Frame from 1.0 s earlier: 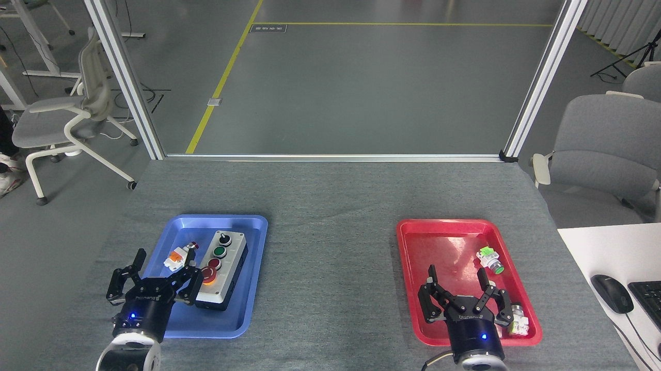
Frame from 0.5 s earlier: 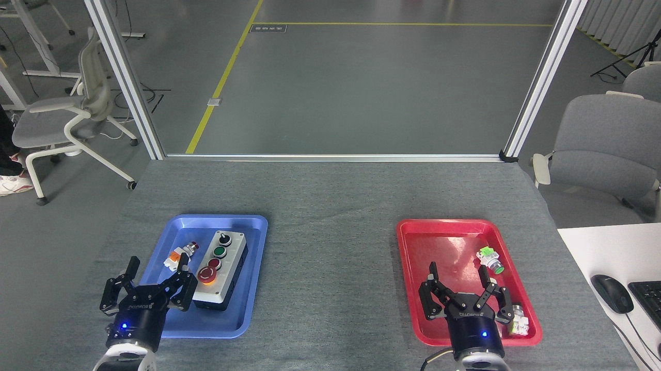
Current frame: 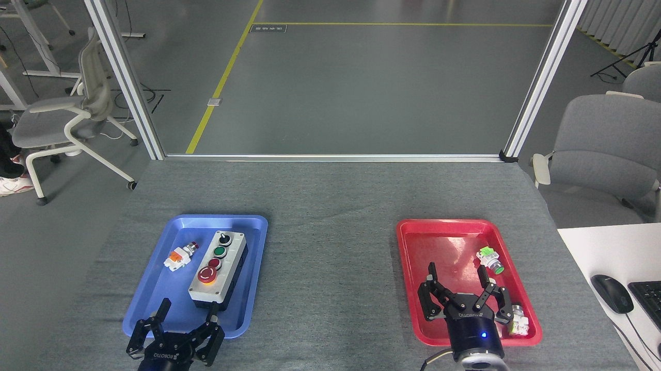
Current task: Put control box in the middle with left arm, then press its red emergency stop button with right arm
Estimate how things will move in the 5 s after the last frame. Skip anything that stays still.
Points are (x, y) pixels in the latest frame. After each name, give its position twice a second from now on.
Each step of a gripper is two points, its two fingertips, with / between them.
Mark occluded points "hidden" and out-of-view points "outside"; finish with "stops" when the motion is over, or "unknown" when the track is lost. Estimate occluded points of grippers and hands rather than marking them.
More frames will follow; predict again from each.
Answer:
grey control box with buttons: (219, 270) (219, 270) (219, 270) (218, 269) (218, 269) (218, 266) (219, 249) (249, 233) (323, 250) (344, 265) (347, 275)
robot's left gripper: (166, 298)/(210, 300) (184, 300)/(226, 304) (180, 299)/(221, 301) (181, 288)/(222, 289) (185, 277)/(224, 276) (200, 269)/(223, 267) (215, 257)/(215, 257) (244, 231)/(244, 231) (326, 249)/(326, 249) (327, 265)/(350, 272) (324, 267)/(360, 280)

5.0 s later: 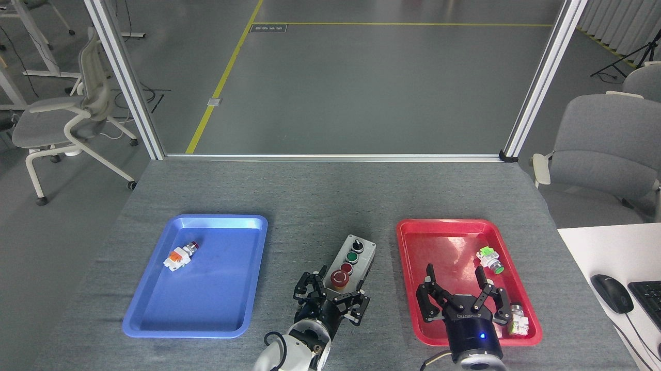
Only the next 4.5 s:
robot's left gripper: (324, 267)/(361, 280) (307, 275)/(345, 287) (231, 289)/(271, 294) (161, 252)/(203, 249) (149, 249)/(191, 244) (148, 246)/(191, 241) (150, 247)/(192, 241) (167, 261)/(206, 253) stops
robot's right gripper: (474, 266)/(430, 265) (468, 266)/(432, 265) (449, 265)/(436, 265) (413, 267)/(413, 267) (367, 257)/(367, 257) (333, 272)/(333, 272) (336, 279)/(336, 279) (348, 248)/(344, 248) (455, 255)/(412, 259) (498, 265)/(453, 266)

